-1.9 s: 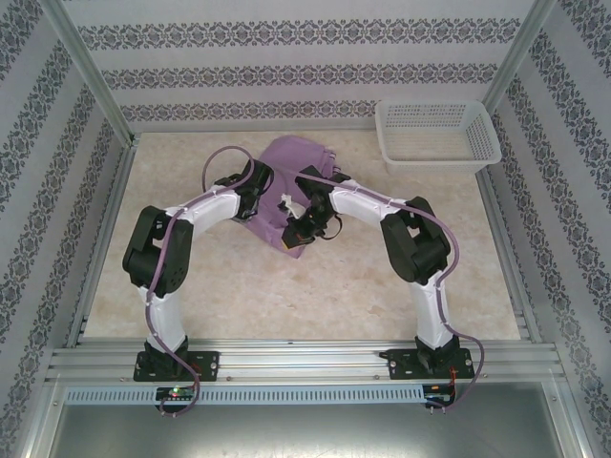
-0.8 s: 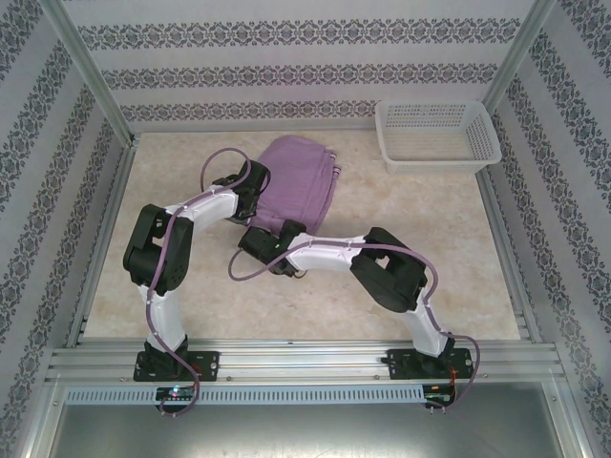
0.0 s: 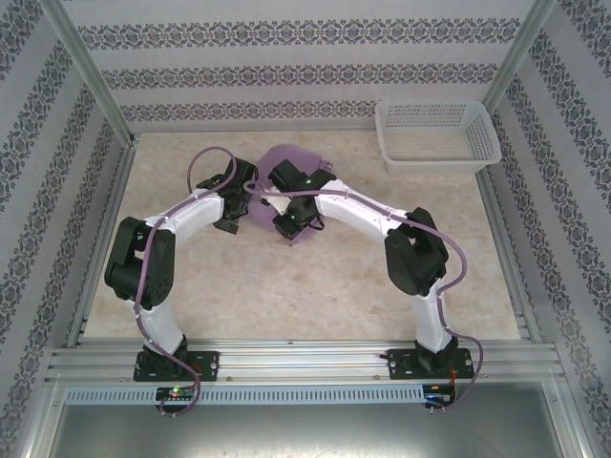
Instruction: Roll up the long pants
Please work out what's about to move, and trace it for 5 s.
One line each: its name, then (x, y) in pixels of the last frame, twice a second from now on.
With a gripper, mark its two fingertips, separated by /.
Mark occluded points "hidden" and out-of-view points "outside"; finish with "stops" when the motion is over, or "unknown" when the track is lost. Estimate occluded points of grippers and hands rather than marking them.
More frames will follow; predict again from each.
purple long pants: (289, 190) (286, 207) (290, 200) (291, 197) (289, 198) (282, 210) (288, 205) (289, 202) (287, 204) (280, 219) (282, 219)
robot's left gripper: (219, 220)/(230, 189) (227, 207)/(230, 200) (230, 208)/(231, 206) (230, 209)/(231, 206) (225, 219)/(238, 190) (231, 211)/(236, 201) (234, 207)/(236, 204) (235, 207)/(236, 204) (230, 217)/(243, 190) (237, 206)/(239, 201) (239, 206)/(241, 202)
robot's right gripper: (282, 228)/(284, 226) (274, 244)/(285, 239) (260, 262)/(281, 234) (285, 239)/(290, 232) (286, 235)/(289, 233) (265, 249)/(276, 250) (262, 251)/(288, 227) (282, 243)/(288, 230) (296, 232)/(298, 231) (264, 241)/(276, 242) (256, 243)/(286, 220)

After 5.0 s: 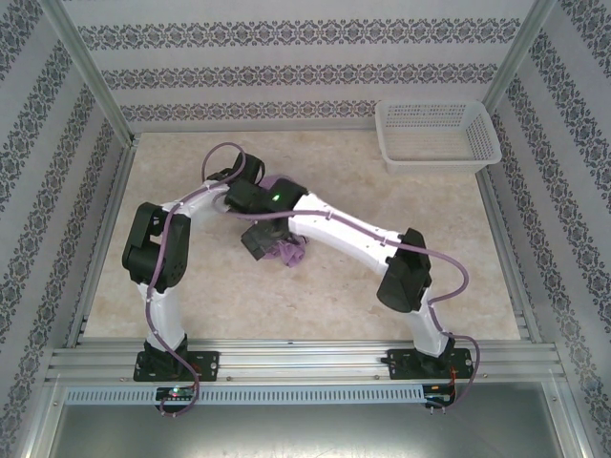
purple long pants: (282, 219) (280, 205) (296, 203) (282, 200) (308, 159) (352, 137) (396, 114) (424, 115) (428, 138) (430, 141) (432, 144)
robot's left gripper: (239, 206)/(241, 202) (234, 208)/(236, 203) (254, 206)/(256, 202) (229, 194)/(236, 170) (184, 174)/(193, 137) (184, 194)/(194, 157) (189, 199)/(202, 164) (199, 198)/(212, 165) (209, 191)/(224, 162) (212, 187)/(227, 158) (213, 171)/(231, 143)
robot's right gripper: (257, 243)/(286, 220) (250, 241)/(275, 216) (275, 244)/(296, 221) (283, 218)/(287, 215) (299, 173)/(301, 176) (304, 84)/(304, 88) (390, 60)/(391, 65) (425, 88)/(427, 93) (417, 116)/(419, 121) (413, 132)/(422, 148) (429, 86)/(454, 110)

